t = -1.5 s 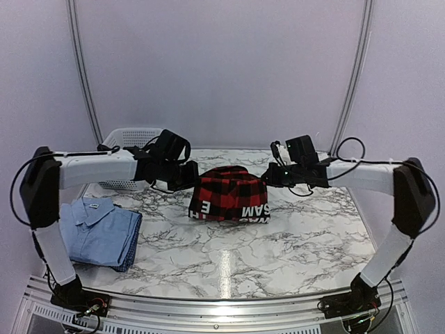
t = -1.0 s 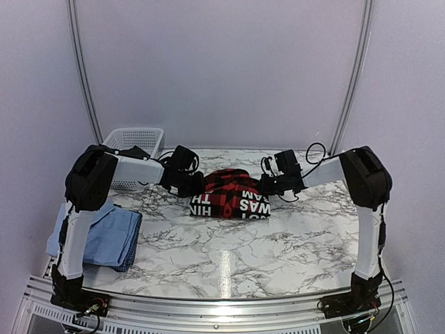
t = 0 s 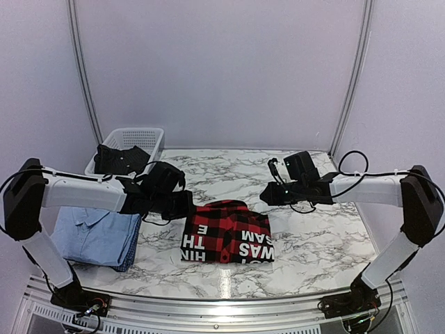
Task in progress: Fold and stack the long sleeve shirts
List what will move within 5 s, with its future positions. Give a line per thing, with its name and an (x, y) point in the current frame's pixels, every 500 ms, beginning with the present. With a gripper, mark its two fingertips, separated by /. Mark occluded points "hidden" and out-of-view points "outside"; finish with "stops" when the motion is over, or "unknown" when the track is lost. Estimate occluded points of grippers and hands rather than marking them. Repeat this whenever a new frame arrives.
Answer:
red and black plaid shirt: (227, 234) (227, 234) (227, 234) (227, 233) (229, 227) (231, 215) (230, 207) (229, 202) stops
robot's left gripper: (195, 209)/(195, 209) (193, 222)/(193, 222) (193, 224)/(193, 224) (194, 222)/(194, 222) (196, 198)/(196, 198) (193, 198)/(193, 198) (194, 181)/(194, 181) (180, 174)/(199, 168) (178, 185)/(197, 179) (178, 205)/(195, 200) (182, 212)/(196, 209)
robot's right gripper: (260, 197)/(262, 197) (263, 225)/(268, 225) (257, 226)/(263, 226) (260, 223)/(260, 223) (263, 202)/(263, 202) (262, 192)/(262, 192) (262, 174)/(262, 174) (254, 169)/(265, 169) (221, 203)/(235, 199) (220, 205)/(239, 200) (238, 212)/(251, 209)

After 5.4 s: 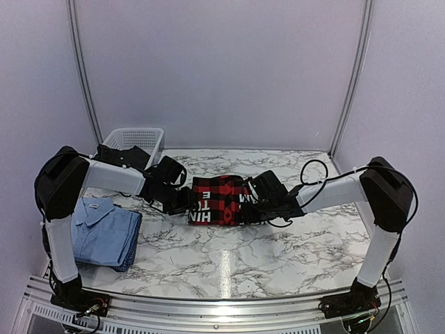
red and black plaid shirt: (227, 201) (228, 200) (228, 200) (224, 204) (211, 212) (198, 217) (189, 214) (174, 208) (180, 201) (217, 202) (230, 209)
robot's left gripper: (185, 210)/(198, 206) (192, 206)/(199, 203) (197, 205)/(197, 205) (191, 207)/(192, 207) (170, 216)/(170, 216) (164, 215)/(165, 215) (160, 205)/(160, 205) (151, 188)/(151, 187) (155, 173)/(156, 173) (224, 186)/(225, 186) (213, 193)/(213, 193)
robot's right gripper: (241, 214)/(254, 212) (243, 204)/(256, 202) (259, 196)/(271, 196) (261, 217)/(269, 217) (251, 225)/(258, 225) (233, 217)/(240, 216) (224, 225)/(229, 225) (202, 227)/(206, 227) (186, 226)/(193, 226) (244, 211)/(256, 212) (266, 223)/(273, 223)

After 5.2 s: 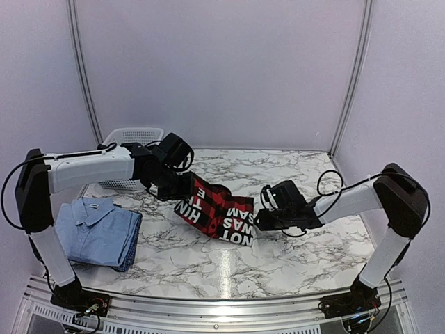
red and black plaid shirt: (217, 210) (157, 185) (200, 200) (211, 203) (211, 203) (233, 215) (234, 216) stops
robot's left gripper: (189, 196)/(189, 196) (150, 163)/(150, 163) (233, 192)/(254, 192) (187, 173)/(211, 169) (165, 214)/(188, 211) (169, 215)/(191, 212) (186, 208)/(202, 204) (197, 231)/(208, 229) (188, 230)/(201, 228) (181, 202)/(194, 197) (189, 202)/(198, 199)
robot's right gripper: (254, 222)/(261, 222) (178, 219)/(186, 218) (255, 194)/(268, 196) (249, 210)/(262, 210) (248, 213)/(250, 213) (267, 234)/(270, 234) (276, 211)/(286, 213) (265, 205)/(274, 207) (265, 196)/(277, 197) (242, 183)/(254, 182) (243, 190)/(248, 189)

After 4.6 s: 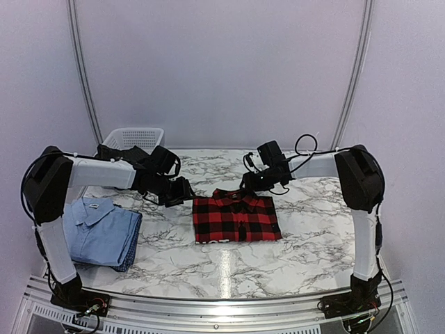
red and black plaid shirt: (236, 217) (236, 217) (237, 213) (237, 216) (238, 216) (238, 216) (238, 216) (238, 216) (237, 197) (238, 178) (237, 175)
robot's left gripper: (183, 202)/(195, 197) (190, 201)/(199, 198) (193, 199)/(199, 197) (196, 200)/(200, 199) (199, 199)/(201, 198) (198, 198)/(202, 197) (177, 188)/(192, 184) (161, 194)/(179, 191) (156, 195)/(174, 191) (147, 214)/(166, 211) (132, 223)/(156, 225)
robot's right gripper: (241, 188)/(251, 187) (245, 190)/(246, 190) (250, 172)/(250, 172) (249, 186)/(261, 184) (242, 187)/(254, 186) (237, 215)/(255, 211) (228, 220)/(249, 213) (228, 224)/(250, 218) (226, 202)/(247, 197) (229, 182)/(246, 175) (227, 173)/(245, 166)

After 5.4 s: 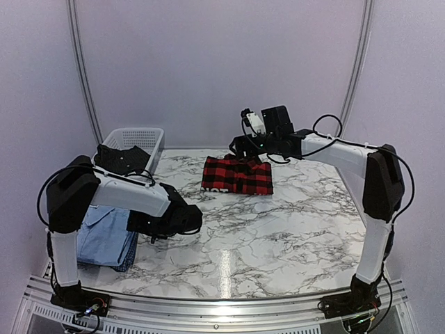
light blue shirt: (96, 233) (96, 233) (94, 233) (101, 232) (145, 229) (193, 228) (225, 228) stops
dark blue checked shirt: (99, 238) (99, 238) (98, 238) (104, 238) (147, 234) (194, 232) (226, 232) stops
robot's left gripper: (129, 221)/(151, 227) (119, 225)/(141, 233) (118, 232)/(128, 235) (126, 234)/(129, 235) (176, 229)/(179, 230) (234, 230)/(237, 229) (255, 227)/(268, 225) (227, 177)/(250, 173) (199, 169)/(216, 166) (201, 176)/(216, 174) (205, 177)/(217, 175)
robot's right gripper: (230, 148)/(250, 143) (230, 164)/(249, 159) (231, 165)/(250, 161) (231, 172)/(250, 168) (247, 172)/(267, 168) (272, 176)/(295, 174) (279, 180)/(303, 179) (272, 175)/(294, 177) (266, 168)/(284, 172) (264, 170)/(279, 174) (260, 172)/(273, 175)

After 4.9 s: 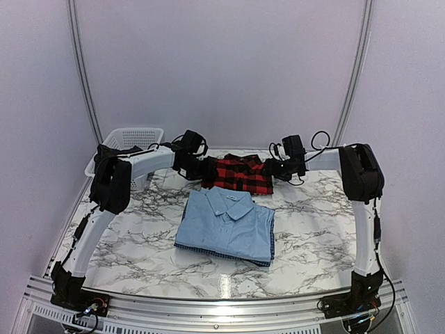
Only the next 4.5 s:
red and black plaid shirt: (237, 175) (237, 174) (237, 169) (235, 156) (232, 159) (227, 190) (225, 203) (224, 211) (223, 219) (223, 222)
robot's left gripper: (204, 177)/(217, 175) (213, 177)/(216, 176) (215, 172)/(216, 171) (216, 147)/(217, 147) (211, 147)/(212, 147) (203, 177)/(203, 177) (196, 198)/(197, 198) (185, 218)/(196, 216) (168, 204)/(186, 201) (173, 213)/(185, 211)
robot's right gripper: (262, 172)/(274, 175) (258, 172)/(264, 174) (254, 161)/(254, 161) (252, 150)/(252, 150) (250, 149)/(250, 149) (246, 187)/(246, 187) (255, 200)/(255, 200) (260, 218)/(270, 219) (233, 205)/(245, 204) (220, 231)/(233, 228)

